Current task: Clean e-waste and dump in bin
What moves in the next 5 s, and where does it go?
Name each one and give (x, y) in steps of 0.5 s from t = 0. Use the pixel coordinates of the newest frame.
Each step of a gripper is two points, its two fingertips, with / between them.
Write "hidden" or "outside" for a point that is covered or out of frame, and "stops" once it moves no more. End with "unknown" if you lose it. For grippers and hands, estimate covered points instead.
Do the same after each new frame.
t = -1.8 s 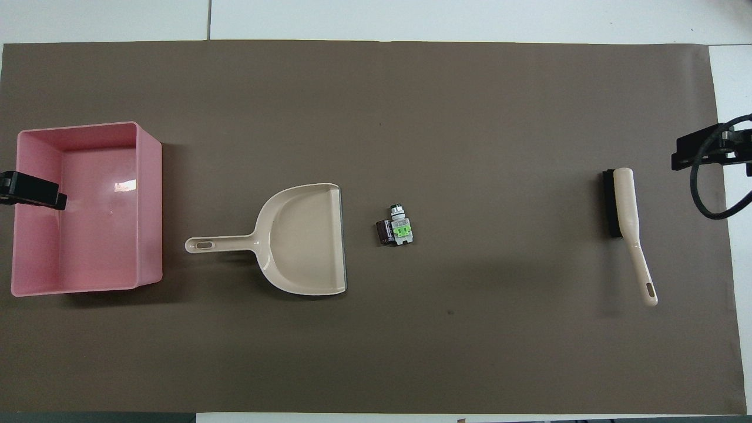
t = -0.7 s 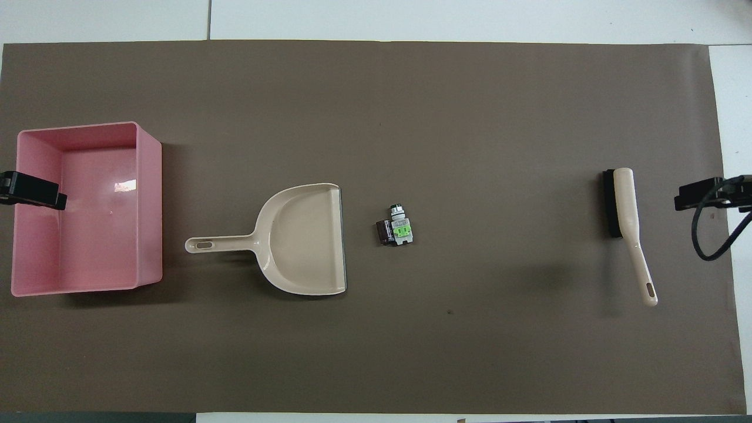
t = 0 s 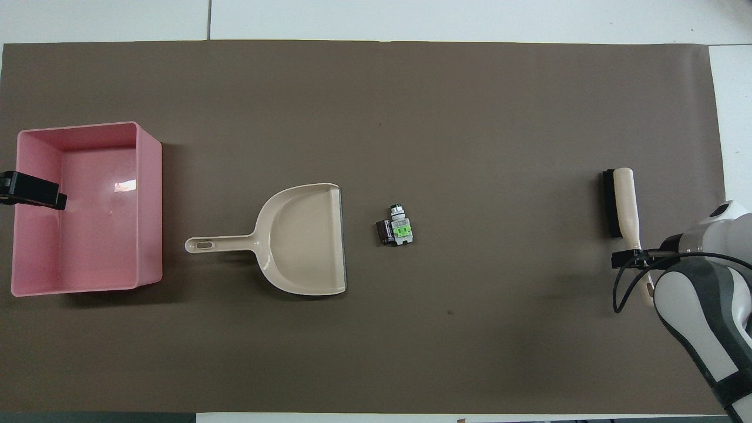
beige hand brush with black bristles: (630, 230) (630, 230) (630, 230) (633, 230) (584, 234) (526, 239) (489, 248) (466, 253) (457, 250) (446, 245) (418, 248)
robot's left gripper: (56, 201)/outside (56, 201)/outside (61, 204)/(1, 195) (113, 207)/(74, 168) (157, 220)/(146, 170) (204, 248)/(200, 203) (226, 264)/(222, 221) (239, 269)/(236, 230) (242, 260)/(241, 245) stops
robot's right gripper: (660, 263)/(616, 262) (656, 263)/(617, 261) (650, 262)/(622, 261) (640, 264)/(628, 263) (619, 254)/(606, 253) (536, 276)/(522, 276) (496, 291)/(483, 291) (473, 286)/(460, 287) (469, 285)/(457, 286) (463, 277)/(451, 279) (435, 276)/(423, 279)

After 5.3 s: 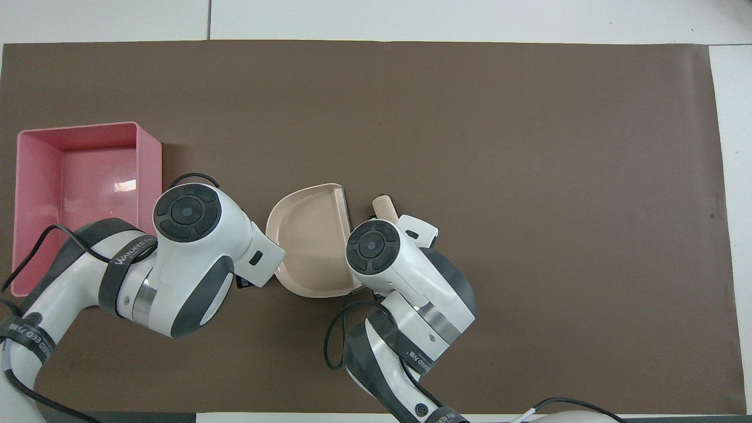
beige dustpan: (296, 242) (297, 243) (295, 242) (289, 240) (276, 230) (235, 195) (142, 163) (44, 182) (5, 191) stops
beige hand brush with black bristles: (396, 254) (359, 262) (335, 268) (357, 265) (414, 252) (545, 216) (636, 214) (640, 221) (639, 234) stops
small electrical push-button switch: hidden (332, 245) (298, 248) (293, 245) (279, 237) (238, 206) (145, 177) (48, 193) (17, 198) (85, 197) (120, 201)
robot's left gripper: (251, 260)/(249, 245) (252, 259)/(250, 245) (252, 257)/(250, 242) (250, 250)/(250, 235) (231, 240)/(233, 225) (190, 210)/(190, 195) (92, 189)/(91, 173) outside outside outside outside
robot's right gripper: (421, 286)/(410, 290) (377, 297)/(366, 300) (339, 310)/(327, 312) (363, 310)/(350, 310) (417, 294)/(404, 293) (565, 259)/(550, 258) (659, 249)/(645, 249) (650, 256)/(638, 256) (651, 268)/(639, 268) (658, 268)/(635, 268) (702, 225)/(653, 227)

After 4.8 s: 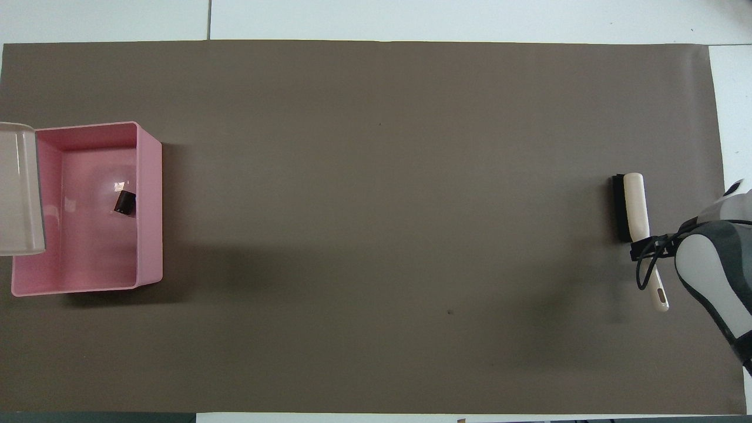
beige dustpan: (1, 189) (0, 190) (25, 175) (107, 165) (218, 195) (256, 212) stops
robot's left gripper: outside outside outside (26, 161)/(26, 142) (172, 206)/(172, 190) (208, 219)/(208, 204) (214, 226)/(217, 194) (168, 207)/(166, 161) (104, 192)/(89, 143) (77, 207)/(32, 174) (67, 206)/(4, 201)
robot's right gripper: (680, 254)/(636, 255) (730, 190)/(672, 189) outside/(717, 187) outside/(692, 187) outside/(686, 185) stops

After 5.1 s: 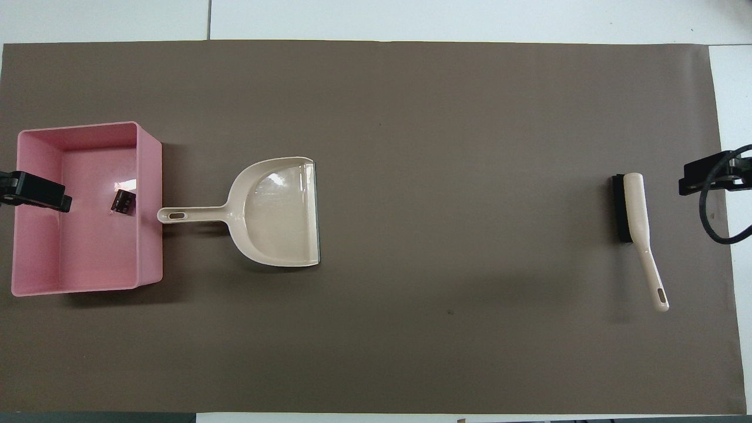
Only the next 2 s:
robot's left gripper: (62, 203)/outside (45, 193)/outside (50, 199)/outside (43, 181)/outside (46, 182)/outside

